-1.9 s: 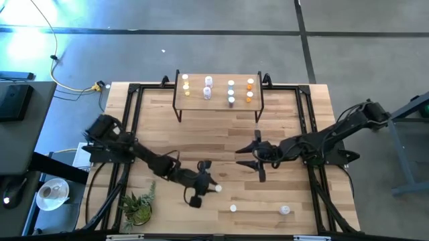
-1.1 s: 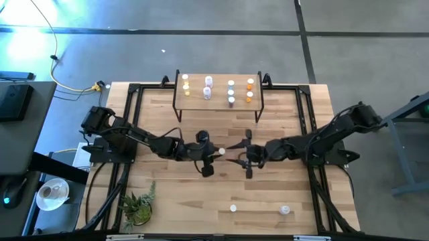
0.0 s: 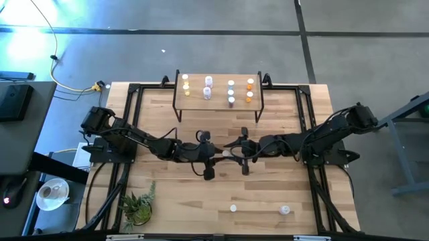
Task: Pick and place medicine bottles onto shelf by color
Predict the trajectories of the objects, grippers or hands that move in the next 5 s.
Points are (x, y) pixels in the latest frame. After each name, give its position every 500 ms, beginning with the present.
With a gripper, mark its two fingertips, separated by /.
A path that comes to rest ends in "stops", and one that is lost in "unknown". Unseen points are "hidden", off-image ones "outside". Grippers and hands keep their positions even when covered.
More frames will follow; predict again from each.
orange bottle with white cap: (225, 154) (226, 153) (227, 152) (229, 146) (241, 128) (248, 114) (250, 109) (251, 105) stops
robot's left gripper: (227, 153)/(227, 157) (228, 150)/(228, 154) (228, 150)/(228, 154) (226, 147)/(228, 155) (224, 150)/(225, 160) (218, 152)/(218, 163) stops
robot's right gripper: (223, 156)/(223, 147) (223, 156)/(223, 148) (223, 154)/(223, 149) (224, 152)/(224, 147) (236, 128)/(238, 122) (246, 107)/(249, 103) (250, 104)/(253, 101) (246, 103)/(250, 100) stops

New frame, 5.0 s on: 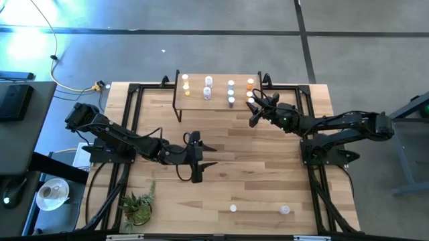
robot's left gripper: (217, 151)/(218, 162) (217, 151)/(217, 162) (216, 152)/(217, 162) (215, 152)/(216, 163) (215, 155)/(215, 165) (205, 170)/(204, 180) (197, 184)/(195, 195) stops
robot's right gripper: (246, 102)/(250, 98) (247, 101)/(251, 97) (244, 100)/(248, 95) (248, 109)/(251, 103) (252, 146)/(253, 140) (263, 176)/(262, 170) (272, 192)/(270, 185) (276, 199)/(276, 192) (285, 203)/(286, 197) (287, 212)/(291, 203) (287, 216)/(291, 206)

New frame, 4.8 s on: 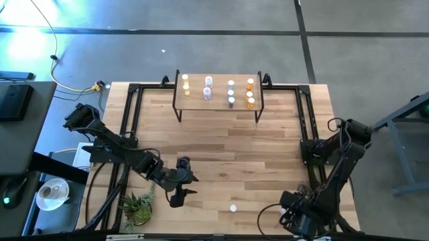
large white medicine bottle: (284, 210) hidden hidden hidden hidden hidden hidden (253, 191) (240, 181) (224, 175) hidden
robot's left gripper: (198, 182)/(197, 192) (198, 182)/(197, 192) (198, 182)/(197, 192) (198, 182)/(197, 192) (198, 182)/(197, 192) (198, 182)/(197, 192) (198, 182)/(197, 193) (198, 181)/(197, 192) (200, 169)/(200, 179) (210, 162)/(209, 173) (214, 159)/(213, 169)
robot's right gripper: (286, 214)/(290, 204) (284, 214)/(288, 205) (282, 213)/(286, 205) (282, 214)/(285, 207) (285, 215)/(289, 207) (286, 216)/(289, 209) (282, 212)/(284, 207) (264, 198)/(265, 192) (244, 185)/(244, 179) (229, 177)/(228, 171) (223, 169)/(222, 163)

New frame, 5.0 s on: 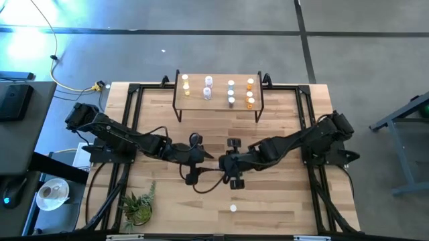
large white medicine bottle: hidden hidden hidden hidden (219, 149) (214, 135) (211, 120) (210, 116) stops
robot's left gripper: (214, 159)/(213, 169) (214, 158)/(213, 169) (214, 159)/(213, 168) (214, 158)/(213, 165) (215, 148)/(216, 155) (213, 134)/(214, 140) (211, 119)/(213, 125) (211, 117)/(213, 123) stops
robot's right gripper: (223, 169)/(222, 163) (218, 166)/(218, 160) (218, 166)/(217, 159) (217, 164)/(217, 155) (220, 153)/(221, 144) (214, 134)/(215, 124) (210, 114)/(213, 106) (209, 110)/(212, 103) (207, 115)/(210, 109) (208, 118)/(211, 111) (208, 117)/(210, 112)

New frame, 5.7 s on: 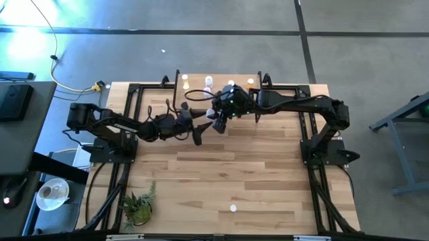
large white medicine bottle: (210, 114) (210, 108) (207, 93) (208, 90) (207, 100) stops
robot's left gripper: (209, 113)/(213, 122) (201, 112)/(205, 123) (188, 112)/(192, 123) (184, 115)/(187, 126) (184, 118)/(186, 129) stops
robot's right gripper: (208, 116)/(210, 111) (208, 111)/(210, 106) (205, 96)/(208, 91) (207, 90)/(209, 86) (204, 102)/(207, 98) (206, 97)/(209, 93) (206, 99)/(208, 95) (205, 100)/(208, 95) (205, 100)/(209, 94) (212, 113)/(216, 105) (224, 142)/(226, 133)

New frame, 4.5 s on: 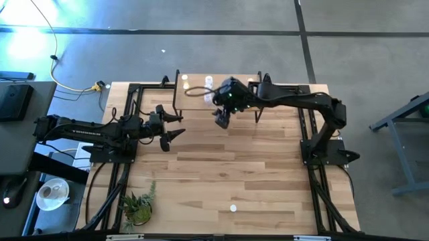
robot's right gripper: (212, 113)/(216, 105) (224, 142)/(226, 133) (241, 161)/(242, 152) (248, 183)/(247, 174) (250, 193)/(249, 183) (245, 206)/(244, 197) (239, 208)/(237, 199) (235, 215)/(233, 205) stops

